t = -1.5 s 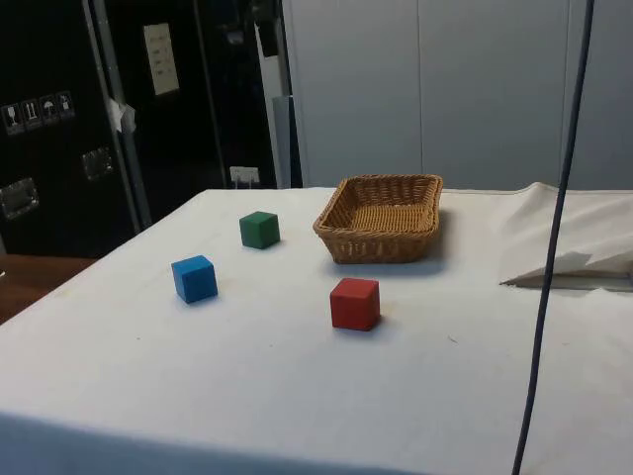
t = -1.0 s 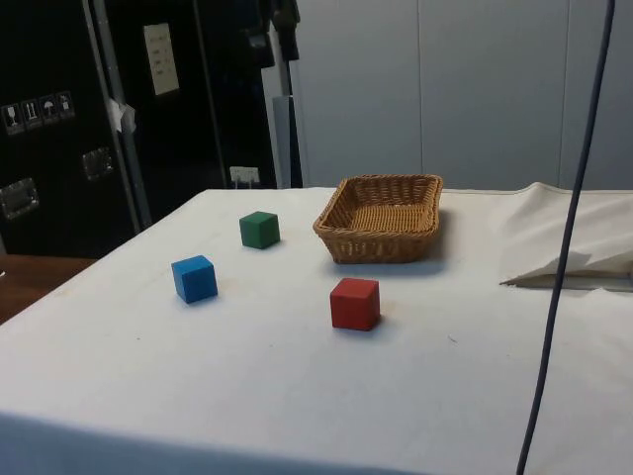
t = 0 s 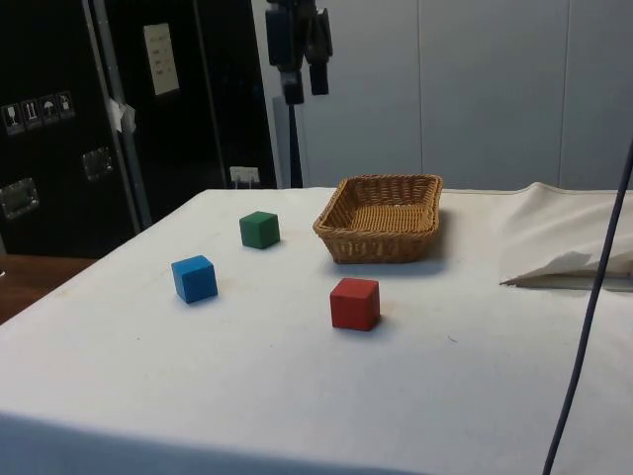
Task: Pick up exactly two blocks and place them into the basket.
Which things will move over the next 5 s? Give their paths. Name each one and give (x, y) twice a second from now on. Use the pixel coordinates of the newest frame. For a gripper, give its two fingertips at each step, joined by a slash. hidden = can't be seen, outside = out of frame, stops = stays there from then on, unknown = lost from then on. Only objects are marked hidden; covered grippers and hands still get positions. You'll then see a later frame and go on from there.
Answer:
red block: (355, 304) (355, 304) (355, 304) (355, 304) (355, 304) (355, 304) (355, 304) (355, 304) (356, 303) (363, 266) (356, 226)
gripper: (294, 101)/(319, 92) (307, 139)/(334, 126) (319, 177)/(348, 160) (329, 221)/(356, 198) (335, 254)/(361, 228) (340, 280)/(365, 251) (343, 306)/(368, 275) (346, 316)/(366, 285) (348, 315)/(364, 289) (356, 277)/(371, 253) (350, 236)/(365, 215)

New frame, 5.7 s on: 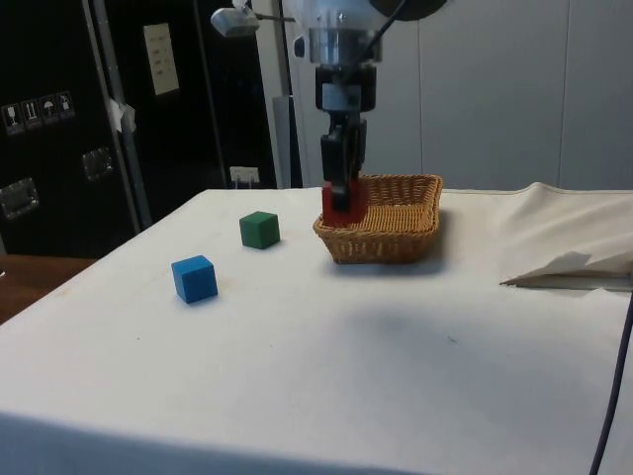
red block: (345, 202) (344, 212) (355, 209) (366, 206) (377, 203) (381, 214) stops
gripper: (340, 209)/(352, 191) (341, 220)/(349, 201) (352, 217)/(359, 199) (363, 214)/(369, 196) (374, 211)/(379, 194) (375, 219)/(382, 198) (373, 216)/(381, 192) (357, 201)/(367, 178) (333, 179)/(345, 157) (304, 173)/(319, 150) (273, 180)/(292, 155)

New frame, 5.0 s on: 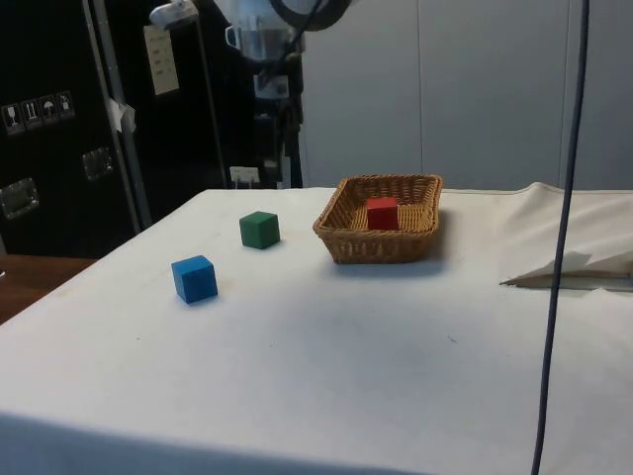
gripper: (273, 180)/(292, 155) (256, 194)/(275, 169) (247, 211)/(269, 188) (236, 218)/(266, 195) (206, 227)/(240, 205) (181, 238)/(218, 216) (175, 249)/(213, 226) (174, 260)/(213, 237) (172, 268)/(208, 247) (168, 275)/(200, 257) (164, 280)/(193, 263)

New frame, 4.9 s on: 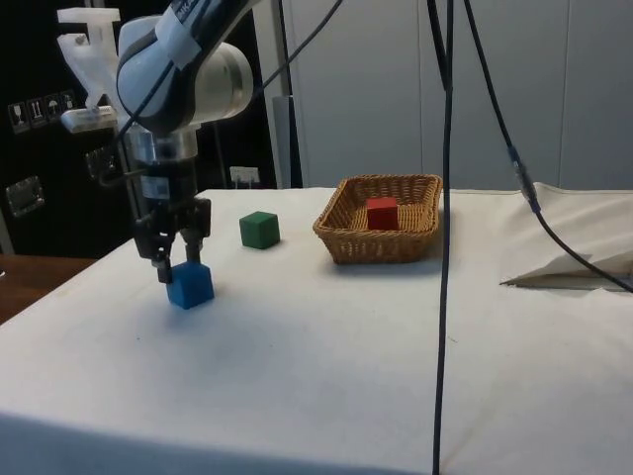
blue block: (189, 284) (187, 277) (198, 249) (224, 218) (254, 190) (278, 170) (299, 168) (317, 177) (336, 185) (349, 204) (355, 211)
gripper: (165, 281)/(194, 264) (162, 274)/(189, 258) (172, 245)/(198, 229) (199, 215)/(223, 199) (231, 186)/(251, 171) (256, 166)/(274, 152) (278, 164)/(294, 150) (298, 174)/(311, 160) (318, 183)/(328, 169) (334, 204)/(339, 187) (341, 210)/(344, 193)

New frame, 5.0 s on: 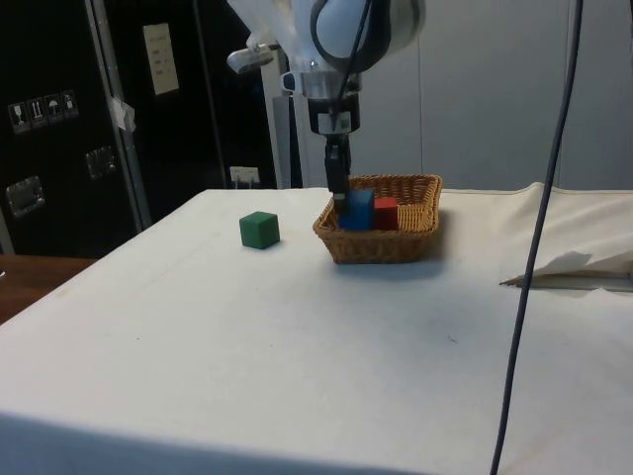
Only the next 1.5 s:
blue block: (355, 211) (348, 228) stops
gripper: (341, 210)/(344, 193) (341, 212)/(343, 191) (329, 188)/(334, 169) (305, 162)/(314, 144)

